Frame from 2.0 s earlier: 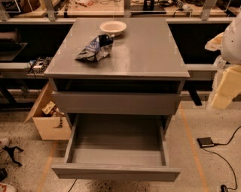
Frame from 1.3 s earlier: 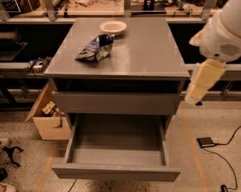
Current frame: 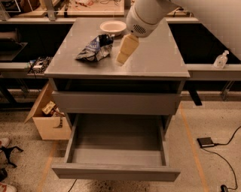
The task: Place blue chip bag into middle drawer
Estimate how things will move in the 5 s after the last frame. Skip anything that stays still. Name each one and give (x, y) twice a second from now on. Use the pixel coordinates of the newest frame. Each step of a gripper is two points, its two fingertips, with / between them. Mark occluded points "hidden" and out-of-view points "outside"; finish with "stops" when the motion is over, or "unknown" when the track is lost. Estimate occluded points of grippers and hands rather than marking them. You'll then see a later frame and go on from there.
blue chip bag: (97, 49) (97, 49) (97, 49) (97, 49) (97, 49) (97, 49) (95, 50) (96, 52) (103, 54) (116, 59) (129, 63)
robot gripper: (119, 66)/(118, 61) (113, 62)/(112, 57) (106, 58)/(106, 53) (101, 56)/(102, 50) (102, 59)/(103, 51) (104, 61)/(105, 52) (104, 59)/(105, 53) (106, 56)/(107, 53) (112, 55)/(113, 52) (127, 61)/(128, 59) (141, 67)/(142, 65)

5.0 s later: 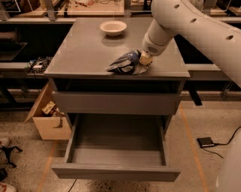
blue chip bag: (129, 63) (131, 67) (138, 76) (141, 94) (142, 112) (139, 120) (136, 128) (124, 136) (108, 139) (100, 137) (95, 137)
robot gripper: (141, 67)/(142, 65) (143, 71)/(144, 68) (150, 79)/(151, 76) (154, 96)/(155, 93) (153, 114)/(154, 112) (150, 122)/(151, 120) (147, 130)/(148, 128) (134, 138)/(134, 136) (117, 141)/(117, 139) (110, 140)/(110, 138) (104, 140)/(104, 138)

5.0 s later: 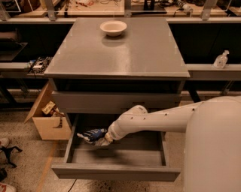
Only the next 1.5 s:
blue chip bag: (95, 137) (94, 137) (94, 137) (102, 145)

